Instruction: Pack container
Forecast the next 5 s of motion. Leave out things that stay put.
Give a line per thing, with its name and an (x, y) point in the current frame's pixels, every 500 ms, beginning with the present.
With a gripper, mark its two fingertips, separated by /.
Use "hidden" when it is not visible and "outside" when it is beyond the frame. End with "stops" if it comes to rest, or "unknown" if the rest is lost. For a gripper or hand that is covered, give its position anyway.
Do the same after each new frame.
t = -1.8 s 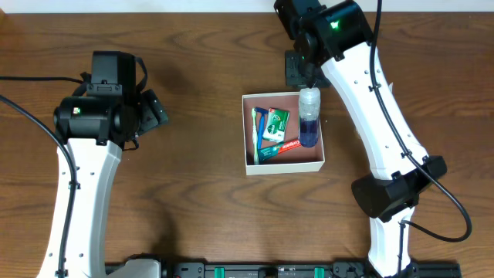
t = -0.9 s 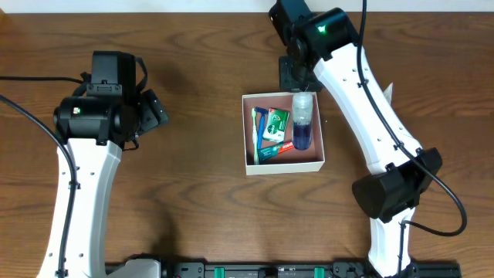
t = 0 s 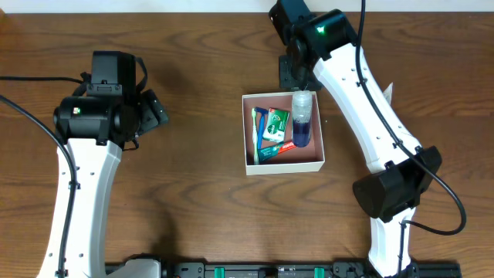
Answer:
clear pump bottle with blue liquid: (301, 114) (300, 120) (303, 111) (305, 106) stops
robot's right gripper: (298, 83)/(306, 83) (296, 92)/(303, 92) (300, 83)/(308, 83) (302, 81)/(311, 80) (300, 82)/(311, 82) (300, 86)/(313, 85) (298, 87)/(315, 85) (309, 70)/(328, 69) (390, 68)/(422, 76) (391, 84)/(418, 94) (385, 95)/(405, 105)

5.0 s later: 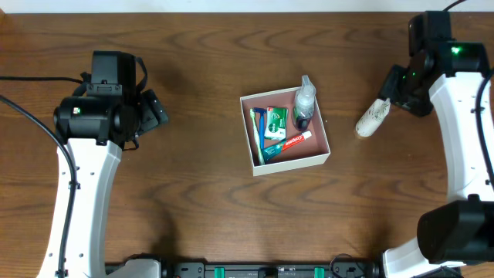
white tube with leaf print: (374, 114) (374, 114) (378, 96) (364, 103) (331, 120) (323, 125) (319, 132) stops
robot's right gripper: (385, 95)/(405, 105) (381, 106)/(385, 108) (392, 84)/(392, 84) (379, 98)/(379, 98) (343, 112)/(343, 112) (334, 114)/(334, 114) (325, 119)/(325, 119) (321, 122)/(323, 121) (312, 123)/(331, 117) (310, 109)/(333, 102) (387, 49)/(438, 60)

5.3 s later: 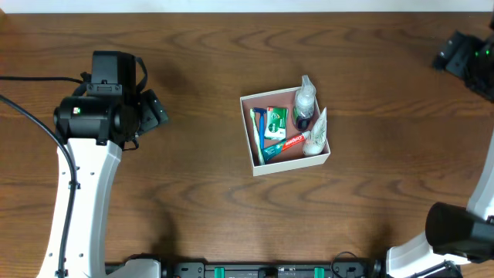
robot's left gripper: (111, 130)/(152, 111) (111, 130)/(152, 111) (111, 127)/(152, 108) (111, 130)/(152, 111) (120, 118)/(162, 106) (120, 149)/(161, 142) (126, 148)/(165, 143) (124, 153)/(166, 150) (129, 157)/(169, 154) stops
robot's right gripper: (445, 66)/(488, 92) (424, 103)/(460, 128) (414, 118)/(449, 142) stops

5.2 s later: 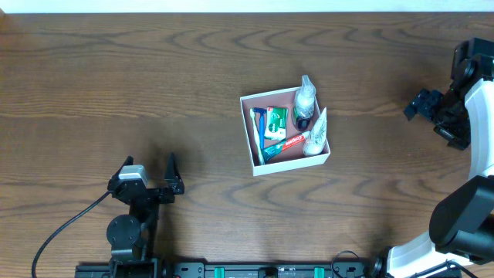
robot's right gripper: (412, 119)/(447, 142) (412, 119)/(447, 143) (414, 114)/(448, 138) (402, 110)/(437, 132) (382, 140)/(420, 149) (373, 150)/(416, 150) (369, 153)/(412, 150) (361, 160)/(403, 154) stops

